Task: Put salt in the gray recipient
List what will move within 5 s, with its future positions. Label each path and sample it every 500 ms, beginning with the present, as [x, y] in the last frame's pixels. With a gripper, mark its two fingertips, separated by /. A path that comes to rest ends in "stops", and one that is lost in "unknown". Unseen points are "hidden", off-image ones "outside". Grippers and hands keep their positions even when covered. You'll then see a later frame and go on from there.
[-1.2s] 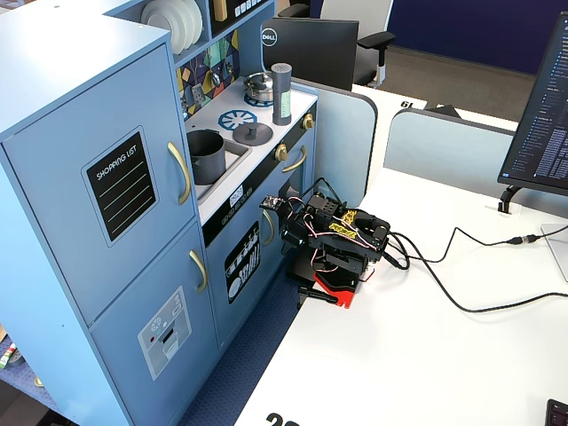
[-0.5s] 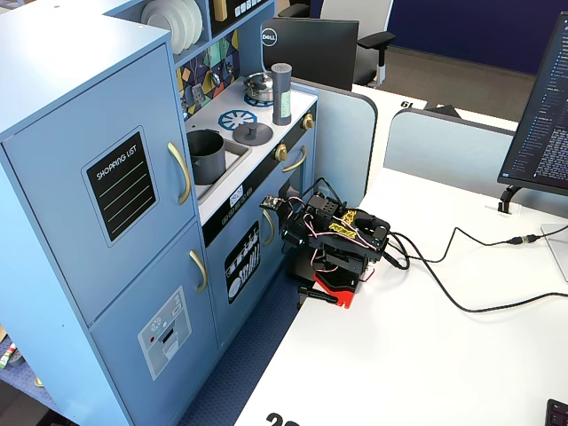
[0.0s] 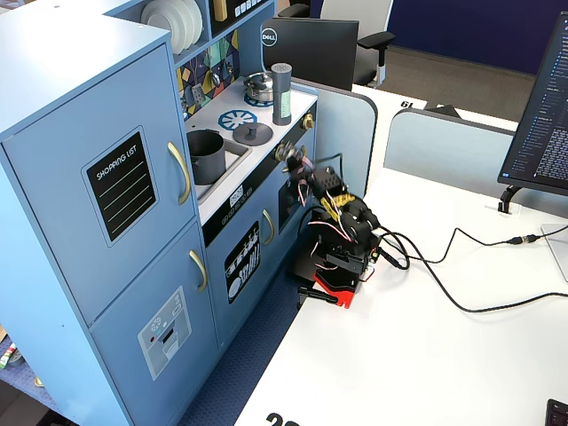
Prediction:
gray cylindrical salt shaker: [281, 94] [281, 94] [281, 94] [281, 94] [271, 79] [244, 76] [208, 105] [191, 122] stops
black robot gripper: [288, 203]/[293, 205] [280, 114]/[303, 115] [268, 103]/[295, 101] [257, 96]/[287, 95] [252, 74]/[276, 77] [233, 67]/[249, 77] [204, 88]/[214, 109] [189, 104]/[193, 131] [184, 106]/[188, 132] stops

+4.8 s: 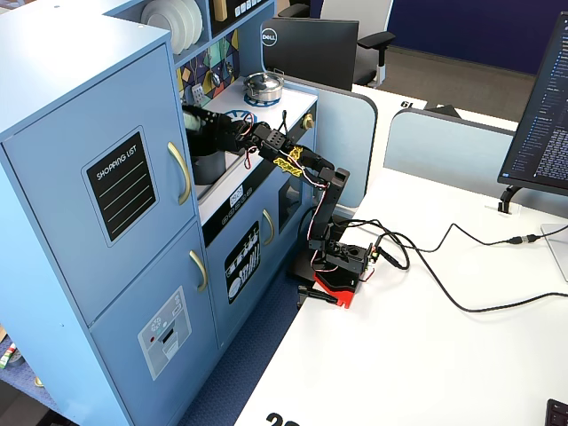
gray cylindrical salt shaker: [187, 121] [189, 125] [190, 114] [262, 69] [276, 85] [282, 88] [282, 94] stops
black robot gripper: [182, 106]/[187, 133] [185, 114]/[188, 137] [186, 91]/[195, 119] [248, 58]/[266, 71] [261, 79]/[283, 83] [267, 82]/[289, 86] [268, 89]/[289, 91] [266, 88]/[288, 91] [264, 90]/[288, 92] [265, 125]/[288, 124] [275, 202]/[284, 200]

